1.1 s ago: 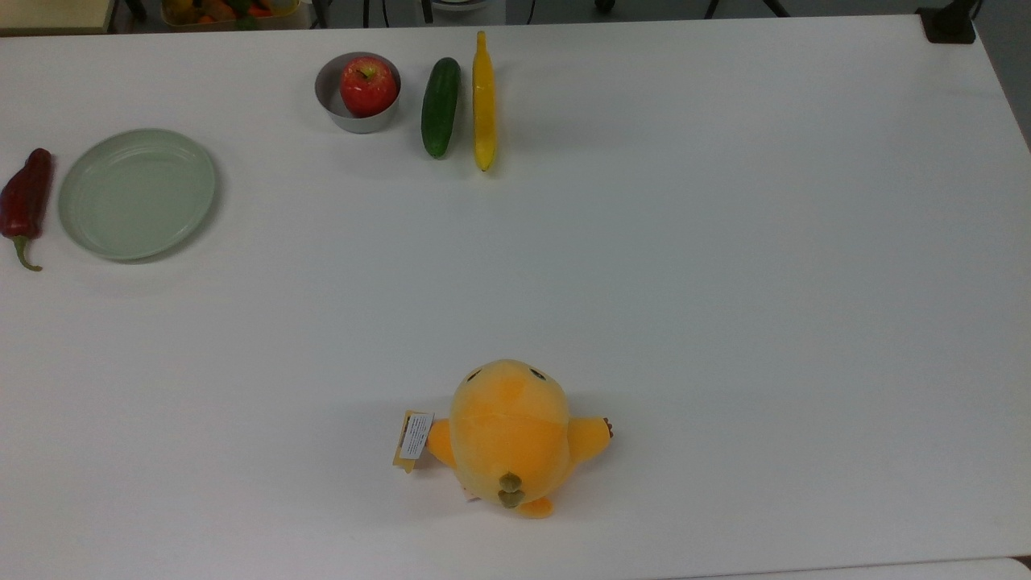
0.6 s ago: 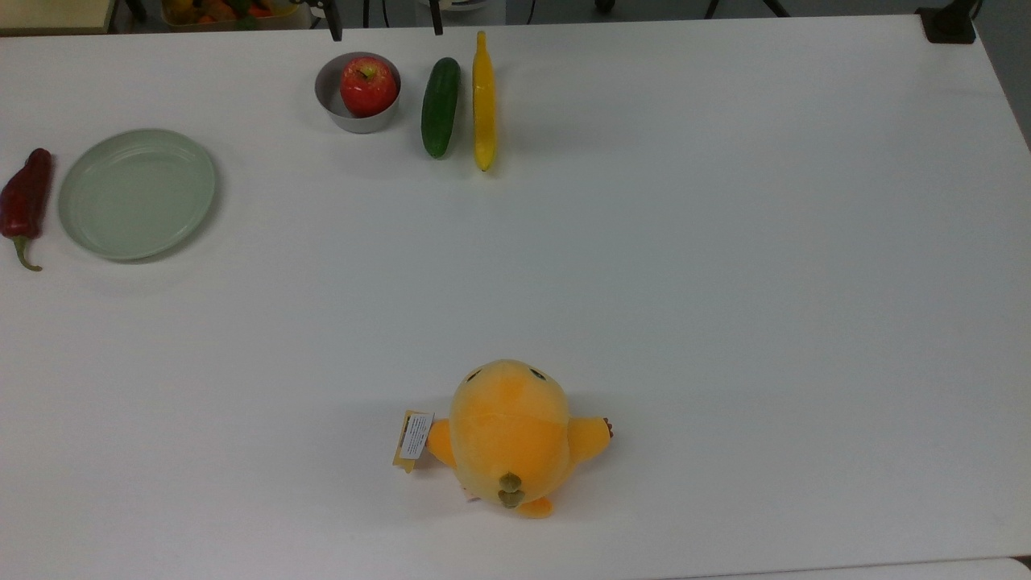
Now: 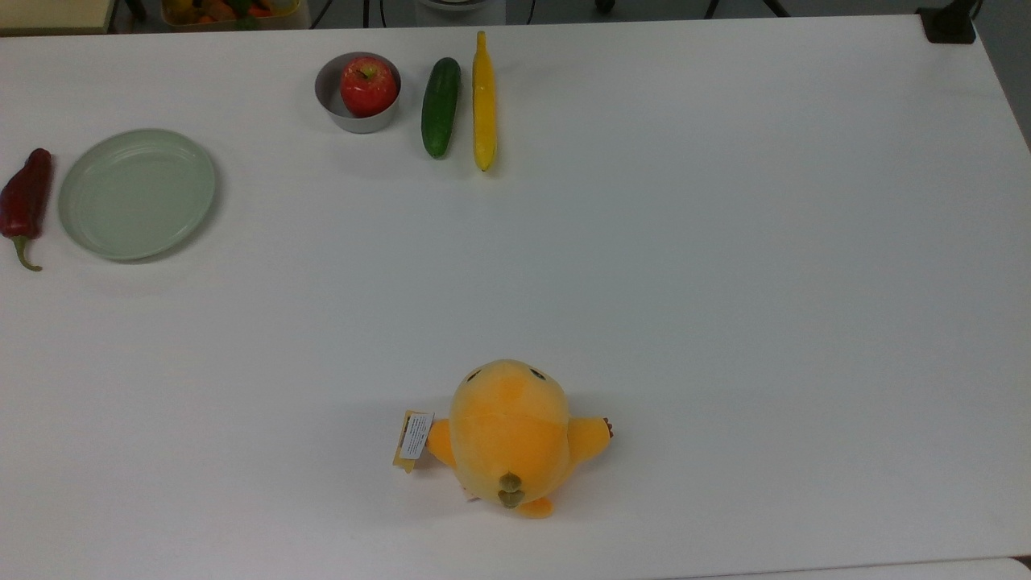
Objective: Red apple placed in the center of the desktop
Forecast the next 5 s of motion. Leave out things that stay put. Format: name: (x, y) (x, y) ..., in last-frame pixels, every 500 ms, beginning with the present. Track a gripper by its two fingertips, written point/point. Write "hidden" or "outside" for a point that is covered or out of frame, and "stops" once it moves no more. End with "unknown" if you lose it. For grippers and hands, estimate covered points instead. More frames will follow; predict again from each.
red apple: (367, 87) (367, 87) (367, 87) (367, 87) (367, 87) (366, 87) (363, 61) (363, 48) (375, 132) (392, 223) (408, 264)
robot gripper: outside (311, 19)/(380, 0) (322, 65)/(384, 29) (330, 93)/(389, 61) (339, 104)/(394, 72) (341, 102)/(391, 73) (334, 73)/(390, 45) (328, 56)/(396, 32) (340, 135)/(412, 118) (359, 224)/(427, 212) (377, 266)/(440, 253)

